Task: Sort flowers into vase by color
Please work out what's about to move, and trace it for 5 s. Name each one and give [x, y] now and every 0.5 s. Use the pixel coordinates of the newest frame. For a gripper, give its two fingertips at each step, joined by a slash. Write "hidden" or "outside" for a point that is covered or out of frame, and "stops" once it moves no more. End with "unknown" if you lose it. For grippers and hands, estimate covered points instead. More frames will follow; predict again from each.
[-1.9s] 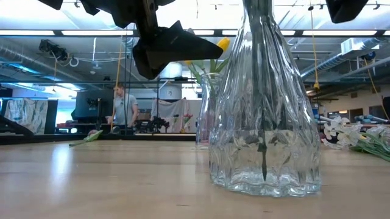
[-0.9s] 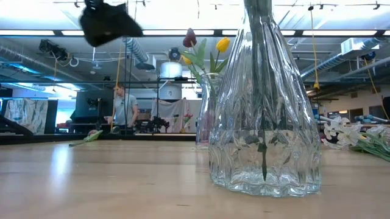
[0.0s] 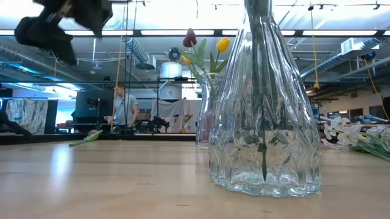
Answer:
white flower sprig: [356, 137] [356, 137] [356, 137] [357, 137] [358, 138] [350, 120] [336, 89] [323, 58] hidden hidden hidden
yellow tulip: [372, 146] [372, 146] [372, 146] [372, 147] [372, 147] [368, 147] [362, 146] [356, 146] [353, 145] stops
robot's left gripper: [75, 65]/[100, 38] [92, 72]/[119, 51] [95, 69]/[121, 44] [94, 67]/[119, 40] [92, 66]/[117, 39] [92, 66]/[116, 39] [92, 66]/[115, 38] [91, 64]/[113, 35] [120, 46]/[142, 9] [130, 17]/outside [113, 71]/outside
robot's right gripper: outside [345, 76]/[387, 81] [356, 115]/outside outside [357, 148]/outside [369, 157]/outside [353, 138]/[357, 139] [323, 77]/[324, 77] outside outside outside

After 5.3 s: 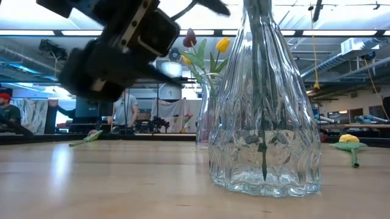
white flower sprig: [319, 6] hidden hidden hidden hidden [253, 14] [254, 24] [257, 37] [261, 50] [267, 62] [268, 64]
robot's left gripper: [180, 86]/[226, 14] [173, 82]/[221, 3] [180, 83]/[225, 6] [178, 80]/outside [183, 74]/outside [186, 69]/outside [189, 70]/outside [188, 69]/outside [203, 68]/outside [208, 62]/outside [207, 59]/outside

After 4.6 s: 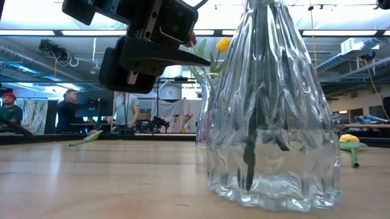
robot's left gripper: [208, 61]/outside [206, 64]/outside [201, 75]/[235, 1] [132, 113]/[168, 54] [53, 65]/[68, 31] [97, 26]/outside [98, 26]/[113, 5] [68, 62]/[89, 57] [73, 92]/[90, 92] [83, 115]/[100, 115] [83, 125]/[101, 126]
robot's right gripper: outside outside outside outside outside outside outside outside outside outside/[260, 1] outside/[260, 1]

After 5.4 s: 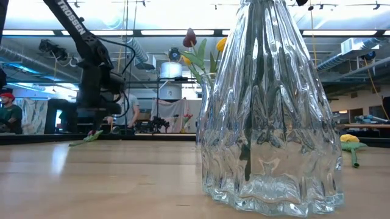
dark red tulip: [90, 137] [90, 137] [90, 137] [91, 137] [92, 137] [92, 138] [92, 138] [92, 138] [92, 138] [104, 125] [120, 105]
robot's left gripper: [74, 134]/[92, 135] [81, 138]/[99, 138] [76, 142]/[93, 141] [88, 140]/[88, 140] [88, 139]/[90, 138] [81, 139]/[92, 138] [83, 141]/[93, 140] [84, 143]/[93, 143] [88, 143]/[88, 143] [102, 127]/[102, 127] [120, 105]/[120, 105]

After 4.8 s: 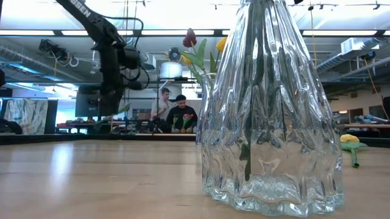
dark red tulip: [114, 114] [129, 92] [140, 74] hidden hidden hidden hidden hidden [171, 10] [189, 17] [200, 21]
robot's left gripper: [115, 115]/[115, 115] [127, 94]/[127, 94] [140, 77]/[140, 77] [150, 44]/[150, 44] outside outside outside outside outside outside [197, 0]/[197, 0]
robot's right gripper: outside outside outside outside outside/[266, 10] [273, 16]/[288, 26] [282, 16]/[296, 25] [280, 15]/[295, 26] [279, 16]/[294, 28] [272, 25]/[287, 35] [271, 26]/[287, 36]

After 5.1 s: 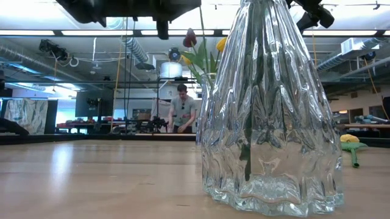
dark red tulip: [202, 21] [206, 27] [211, 32] [207, 42] [200, 52] [205, 52] stops
yellow tulip: [350, 145] [350, 145] [350, 145] [350, 145] [350, 145] [350, 145] [350, 145] [350, 145] [353, 146] [359, 148] hidden
robot's left gripper: [200, 1]/[200, 1] [210, 18]/[210, 18] [213, 39]/[213, 39] [211, 49]/[213, 43] [204, 58]/[209, 32] [143, 75]/[154, 50] [57, 81]/[80, 77] [60, 81]/[77, 78] [58, 81]/[73, 77] [59, 81]/[74, 77] [107, 69]/[121, 55]
robot's right gripper: [271, 26]/[287, 36] [272, 27]/[287, 36] [271, 27]/[286, 36] [271, 27]/[285, 36] [280, 35]/[294, 43] [290, 44]/[305, 51] [344, 77]/[388, 80] [329, 128]/[374, 135] [338, 149]/[379, 153] [356, 148]/[358, 148] [313, 101]/[314, 101]

